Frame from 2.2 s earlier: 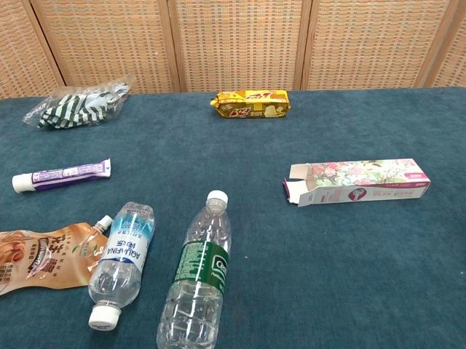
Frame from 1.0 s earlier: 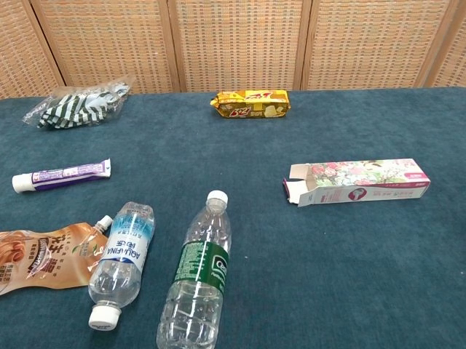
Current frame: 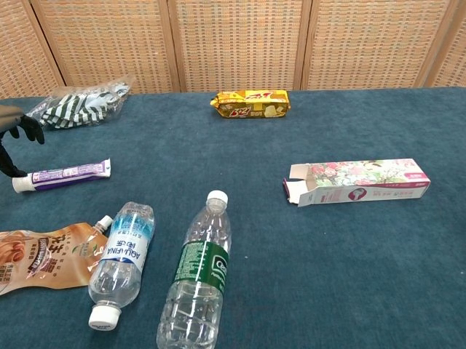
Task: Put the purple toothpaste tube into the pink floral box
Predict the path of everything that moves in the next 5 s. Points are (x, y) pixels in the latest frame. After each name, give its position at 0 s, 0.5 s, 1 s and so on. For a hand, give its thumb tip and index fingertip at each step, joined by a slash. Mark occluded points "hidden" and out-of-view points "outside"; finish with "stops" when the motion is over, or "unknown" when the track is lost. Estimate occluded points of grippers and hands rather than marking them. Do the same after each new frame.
purple toothpaste tube: (62, 176) (62, 176) (67, 176) (74, 153) (69, 97) (51, 71) (43, 71) (44, 86) (48, 95) (52, 100) (65, 85)
pink floral box: (360, 182) (360, 182) (360, 182) (360, 182) (360, 182) (360, 182) (360, 182) (360, 182) (362, 183) (364, 186) (352, 161)
left robot hand: (26, 175)/(42, 143) (42, 193)/(56, 165) (54, 195)/(62, 171) (64, 171)/(66, 148) (60, 117)/(59, 89) (41, 92)/(41, 61) (33, 91)/(34, 61) (35, 104)/(36, 76) (38, 112)/(40, 85) (42, 116)/(43, 89) (55, 103)/(55, 75)
right robot hand: outside outside outside outside outside (462, 204)/(420, 114) (431, 205)/(393, 127) (394, 205)/(362, 139) (382, 205)/(358, 151) (378, 206)/(367, 167) (364, 186)/(359, 142)

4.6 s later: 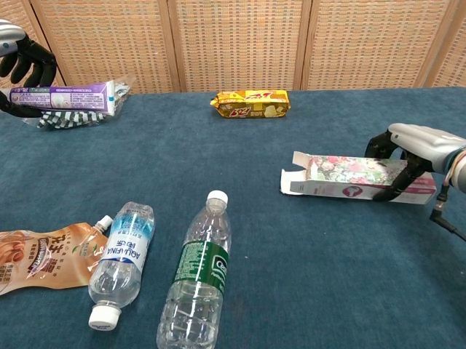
purple toothpaste tube: (52, 98) (68, 81) (112, 74) (118, 77) (149, 89) (171, 99) (186, 108) (199, 115) (208, 116) (217, 109) (249, 95)
pink floral box: (361, 178) (349, 156) (346, 148) (342, 160) (332, 154) (326, 153) (320, 153) (312, 152) (306, 148) (302, 146) (301, 130)
left robot hand: (42, 114)/(44, 88) (58, 100)/(58, 71) (96, 93)/(103, 59) (98, 90)/(112, 60) (129, 100)/(142, 72) (150, 110)/(163, 82) (166, 120)/(178, 92) (178, 128)/(190, 99) (186, 130)/(198, 100) (198, 120)/(209, 92) (216, 105)/(240, 75)
right robot hand: (374, 198)/(366, 159) (361, 182)/(358, 138) (359, 176)/(358, 129) (356, 189)/(353, 142) (346, 184)/(343, 135) (341, 184)/(338, 134) (336, 186)/(333, 135) (328, 185)/(326, 133) (322, 183)/(321, 131) (318, 182)/(318, 129) (316, 167)/(320, 114)

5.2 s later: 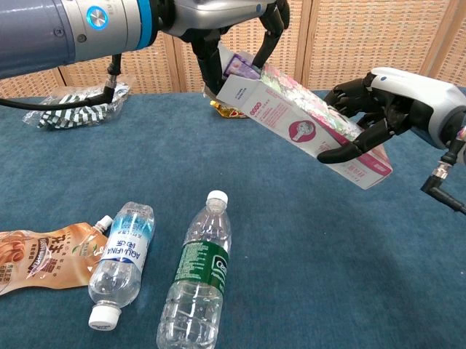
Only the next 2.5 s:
pink floral box: (303, 121) (335, 105) (403, 132) (450, 178) (432, 225) (432, 225)
left robot hand: (222, 98)/(256, 68) (222, 57)/(252, 11) (136, 58)/(153, 0) (47, 92)/(84, 0) (36, 112)/(71, 25) (12, 135)/(42, 48)
right robot hand: (317, 158)/(323, 105) (342, 142)/(354, 95) (414, 162)/(420, 113) outside (465, 244)/(464, 174) outside

